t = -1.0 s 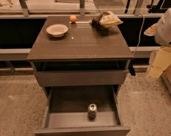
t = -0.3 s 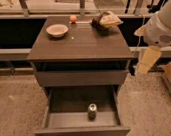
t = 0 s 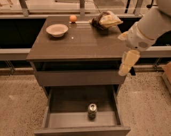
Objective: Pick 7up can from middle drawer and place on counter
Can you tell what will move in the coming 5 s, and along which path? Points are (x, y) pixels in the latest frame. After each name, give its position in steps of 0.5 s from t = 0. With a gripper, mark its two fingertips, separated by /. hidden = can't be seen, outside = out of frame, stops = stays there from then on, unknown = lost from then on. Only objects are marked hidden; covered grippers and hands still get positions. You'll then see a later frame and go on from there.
robot gripper with yellow fingers: (118, 38)/(121, 74) (106, 49)/(108, 84) (100, 60)/(101, 93) (96, 71)/(97, 103) (95, 76)/(94, 106) (93, 80)/(91, 109) (93, 88)/(91, 117) (95, 95)/(92, 123) (96, 99)/(92, 126) (92, 103)/(89, 119) (92, 102)/(89, 113)

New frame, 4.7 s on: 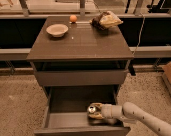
7up can: (92, 111) (93, 108) (98, 96) (105, 79) (111, 61) (110, 52) (109, 44) (108, 39) (108, 41) stops
robot gripper with yellow fingers: (91, 104)/(89, 116) (92, 101)/(90, 112) (96, 87)/(96, 100) (102, 69)/(104, 82) (108, 50)/(111, 64) (108, 42)/(109, 53) (109, 34)/(108, 43) (109, 30)/(106, 37) (108, 32)/(105, 39) (107, 32)/(104, 38) (108, 30)/(106, 40)

